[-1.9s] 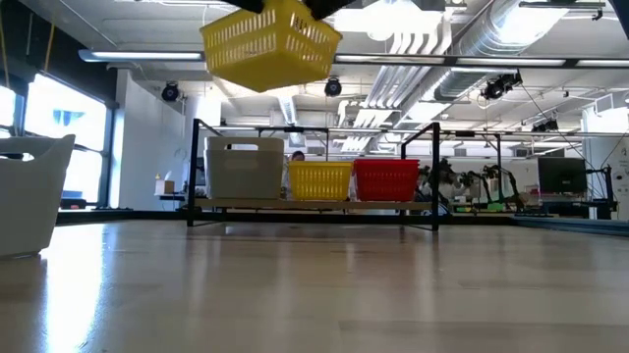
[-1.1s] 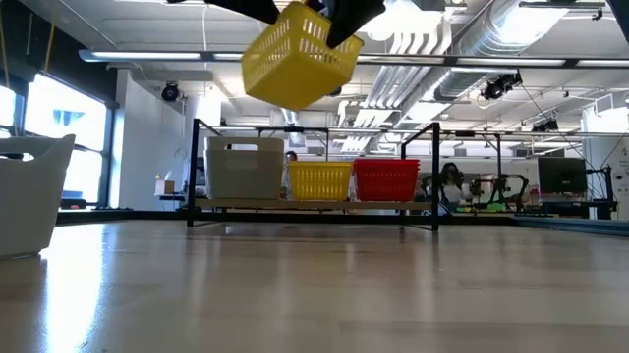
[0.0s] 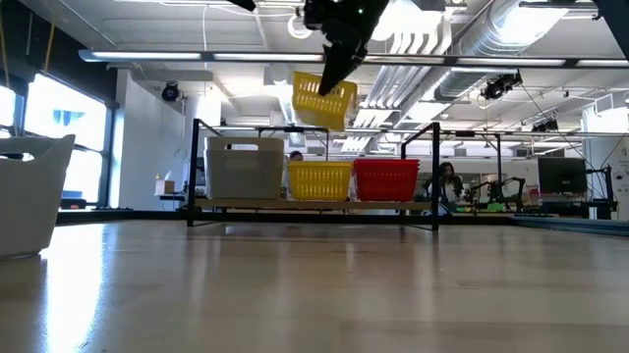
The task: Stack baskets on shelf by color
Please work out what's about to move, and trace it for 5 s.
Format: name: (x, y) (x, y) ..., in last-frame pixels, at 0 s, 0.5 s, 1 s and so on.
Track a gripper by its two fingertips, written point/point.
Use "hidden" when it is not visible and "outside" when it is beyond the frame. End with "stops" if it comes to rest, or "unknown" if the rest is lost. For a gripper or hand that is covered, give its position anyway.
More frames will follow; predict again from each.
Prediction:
yellow plastic basket: (323, 101) (322, 130) (322, 150) (325, 153) (324, 163) (324, 175) stops
robot's left gripper: (252, 7)/(256, 10) (238, 9)/(242, 13) (241, 15)/(245, 17) (240, 15)/(244, 18) (240, 16)/(245, 18) (237, 19)/(240, 22) (196, 33)/(192, 23) outside outside outside outside
robot's right gripper: (322, 93)/(322, 93) (320, 127)/(320, 127) (320, 145)/(320, 145) (325, 150)/(325, 150) (327, 151)/(328, 150) (320, 130)/(323, 131) (317, 104)/(321, 105) (319, 77)/(323, 80) (322, 55)/(327, 59) (325, 48)/(331, 54) (323, 39)/(329, 46)

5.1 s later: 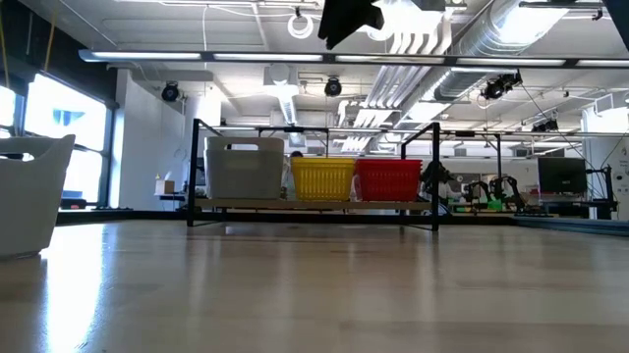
gray plastic basket: (12, 196) (12, 196) (22, 197) (51, 110) (135, 61) (184, 74) (233, 88) (246, 115) (247, 129) (247, 132) (247, 143)
robot's left gripper: outside outside outside outside (92, 47)/(92, 47) (203, 53)/(203, 53) (233, 76)/(233, 76) (237, 111)/(237, 111) (236, 126)/(236, 126) stops
robot's right gripper: (323, 39)/(329, 47) (323, 39)/(330, 47) (323, 35)/(330, 43) (338, 42)/(344, 48) (344, 59)/(351, 62) (355, 77)/(362, 79) (362, 85)/(368, 86) stops

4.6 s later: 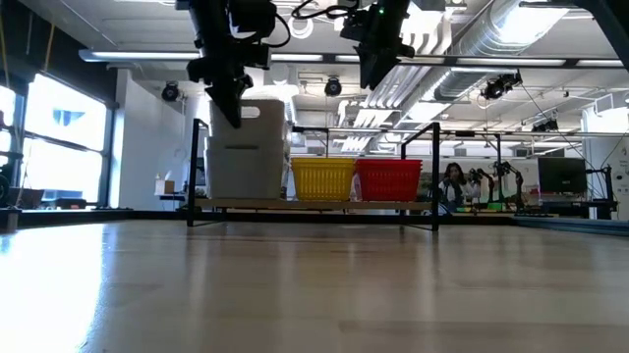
gray plastic basket: (248, 132) (247, 146) (246, 157) stops
robot's left gripper: (237, 125)/(237, 125) (239, 125)/(236, 125) (242, 94)/(241, 92) (213, 41)/(213, 33) (180, 39)/(177, 29) (177, 74)/(174, 65) (180, 102)/(178, 93) (179, 110)/(177, 102) stops
robot's right gripper: (363, 88)/(370, 90) (363, 88)/(370, 90) (360, 86)/(367, 88) (358, 88)/(365, 90) (339, 91)/(348, 95) (373, 70)/(381, 76) (442, 39)/(446, 49) (486, 52)/(484, 63) (488, 93)/(485, 103) (487, 104)/(484, 115) (489, 103)/(485, 115)

